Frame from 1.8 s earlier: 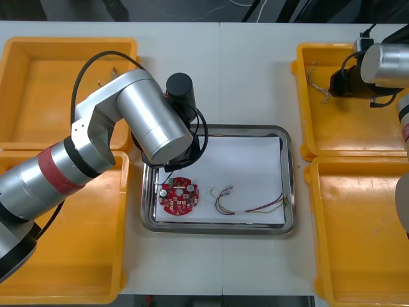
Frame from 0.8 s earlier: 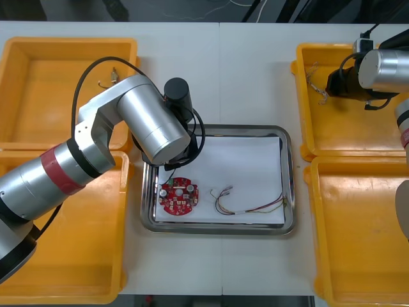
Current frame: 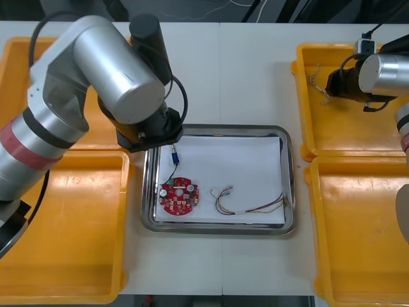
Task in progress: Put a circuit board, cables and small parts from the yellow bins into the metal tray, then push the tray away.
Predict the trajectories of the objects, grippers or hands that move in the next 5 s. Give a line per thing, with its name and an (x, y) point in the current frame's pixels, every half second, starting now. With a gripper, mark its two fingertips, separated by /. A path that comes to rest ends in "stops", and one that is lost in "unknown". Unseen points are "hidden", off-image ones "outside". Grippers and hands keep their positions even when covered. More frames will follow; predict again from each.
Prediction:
white twisted cable: (322, 88) (325, 90) (336, 104) (344, 111) (349, 116) stops
robot's left gripper: (170, 142)/(148, 148) (134, 102)/(111, 109) (104, 93)/(81, 98) (94, 85)/(72, 84) (96, 75)/(76, 72) (95, 75)/(77, 72) (109, 74)/(91, 72) (110, 71)/(92, 68) (108, 82)/(91, 79) (104, 87)/(97, 86) (101, 88)/(101, 88)
robot's right gripper: (337, 90)/(338, 90) (340, 98)/(341, 98) (355, 111)/(356, 111) (362, 112)/(363, 112) (371, 122)/(372, 122) (362, 122)/(382, 124) (382, 125)/(403, 120) (380, 112)/(398, 106) (366, 117)/(380, 107) (352, 121)/(364, 110) (340, 122)/(352, 112)

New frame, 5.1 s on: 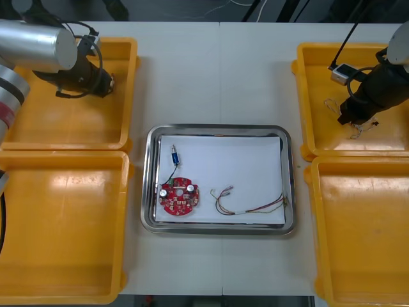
white twisted cable: (350, 117) (350, 117) (350, 117) (350, 116) (355, 109) (375, 98) (374, 81) (336, 90) (296, 119) (261, 143) (247, 160)
gold audio plug with black wire: (109, 82) (95, 94) (80, 105) (77, 108) (77, 109) (77, 109) (77, 109) (78, 109) (80, 110) stops
robot's left gripper: (101, 90)/(101, 90) (85, 92)/(85, 92) (64, 104)/(64, 103) (73, 106)/(57, 102) (73, 107)/(55, 103) (77, 106)/(59, 101) (85, 111)/(67, 104) (89, 110)/(72, 105) (96, 112)/(79, 107) (91, 111)/(86, 109) (91, 111)/(86, 109)
robot's right gripper: (339, 123)/(352, 113) (340, 130)/(352, 119) (339, 128)/(351, 118) (345, 122)/(345, 122) (351, 115)/(351, 114) (377, 109)/(377, 109) (380, 85)/(381, 84) (337, 94)/(337, 94) (299, 125)/(299, 125) (268, 145)/(268, 144) (249, 165)/(249, 165)

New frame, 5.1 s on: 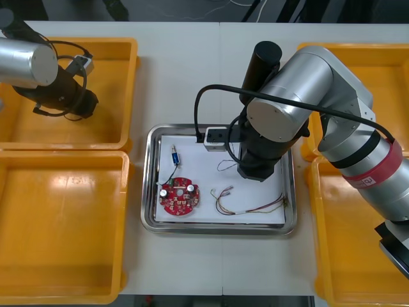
gold audio plug with black wire: (81, 111) (68, 106) (65, 102) (70, 101) (77, 101) (88, 101) (127, 102) (164, 125) (187, 145) (189, 157) (189, 159)
robot's left gripper: (91, 111)/(86, 109) (80, 107)/(75, 106) (79, 102)/(74, 100) (84, 100)/(77, 99) (92, 101)/(86, 100) (94, 102)/(88, 100) (137, 93)/(130, 94) (171, 121)/(164, 121) (193, 138)/(186, 139) (195, 152)/(189, 152) (200, 154)/(186, 155)
robot's right gripper: (247, 165)/(247, 164) (245, 164)/(245, 163) (243, 171)/(245, 160) (243, 173)/(246, 154) (246, 155)/(255, 136) (277, 138)/(295, 125) (339, 138)/(363, 134) (380, 149)/(407, 150) (406, 167)/outside outside outside

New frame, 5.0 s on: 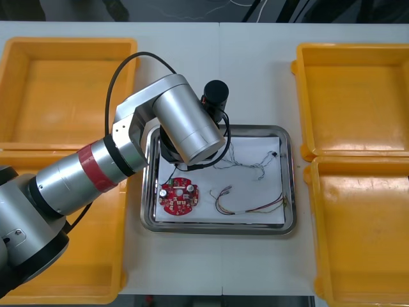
robot's left gripper: (200, 154)/(186, 155) (202, 149)/(182, 151) (204, 146)/(184, 148) (191, 129)/(170, 134) (143, 112)/(121, 120) (111, 92)/(88, 97) (75, 119)/(51, 122) (34, 137)/(9, 141) (25, 157)/outside stops
robot's right gripper: outside (401, 179)/outside (401, 180)/outside (402, 180)/outside (403, 180)/outside (401, 180)/outside (365, 175)/(389, 170) (306, 180)/(325, 167) (252, 204)/(267, 185) (230, 220)/(234, 196) (224, 234)/(225, 210)

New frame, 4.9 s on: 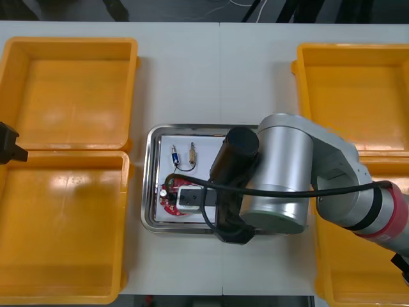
white twisted cable: hidden (244, 163) (244, 163) (244, 163) (244, 163) (242, 161) (240, 159) (241, 148) (242, 131) (242, 114) (241, 98)
gold audio plug with black wire: (190, 159) (190, 159) (190, 159) (190, 159) (190, 159) (188, 157) (186, 156) (188, 146) (190, 129) (191, 112) (191, 96)
blue audio plug with black wire: (173, 162) (173, 162) (173, 162) (173, 162) (173, 162) (172, 162) (170, 161) (171, 151) (174, 134) (175, 118) (175, 101)
red round circuit board: (179, 196) (179, 196) (179, 196) (179, 196) (179, 196) (178, 195) (177, 194) (179, 184) (182, 166) (183, 148) (182, 130)
multicoloured wire harness: hidden hidden (248, 203) (248, 203) (248, 203) (247, 202) (245, 200) (246, 188) (248, 169) (247, 151) (246, 133)
metal tray with white liner: (219, 179) (219, 179) (219, 179) (219, 179) (219, 179) (217, 177) (215, 175) (217, 164) (219, 146) (220, 128) (219, 111)
robot's right gripper: (223, 229)/(225, 205) (221, 240)/(221, 217) (218, 248)/(218, 225) (219, 240)/(220, 218) (219, 241)/(220, 220) (216, 234)/(217, 227) (215, 234)/(215, 226) (220, 218)/(220, 211) (221, 196)/(221, 190) (220, 174)/(220, 169) (218, 155)/(218, 150)

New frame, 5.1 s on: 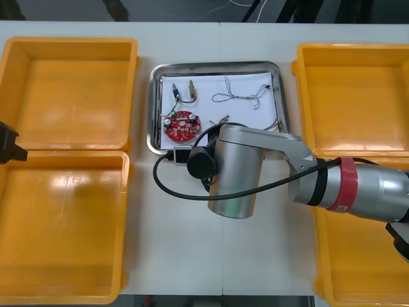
white twisted cable: (240, 95) (243, 82) (248, 74) (246, 67) (241, 61) (239, 58) (240, 56) hidden hidden (240, 56) (240, 56)
gold audio plug with black wire: (190, 93) (195, 81) (199, 71) (198, 64) (193, 58) (192, 55) (192, 54) hidden hidden (192, 54) (192, 54)
blue audio plug with black wire: (174, 98) (179, 86) (184, 75) (182, 68) (178, 63) (176, 60) stops
red round circuit board: (182, 126) (187, 113) (190, 102) (189, 95) (185, 89) (184, 86) stops
multicoloured wire harness: (245, 129) (248, 116) (249, 106) hidden hidden hidden hidden hidden hidden (243, 88) (243, 88)
metal tray with white liner: (219, 107) (223, 94) (225, 84) (223, 78) (219, 72) (218, 68) stops
robot's right gripper: (219, 152)/(219, 147) (221, 138)/(221, 134) (226, 126)/(227, 121) (224, 118)/(225, 113) (220, 110)/(219, 105) (218, 106)/(218, 101) (219, 113)/(219, 94) (222, 117)/(223, 96) (234, 127)/(238, 104) (256, 120)/(268, 97) (329, 119)/(352, 108)

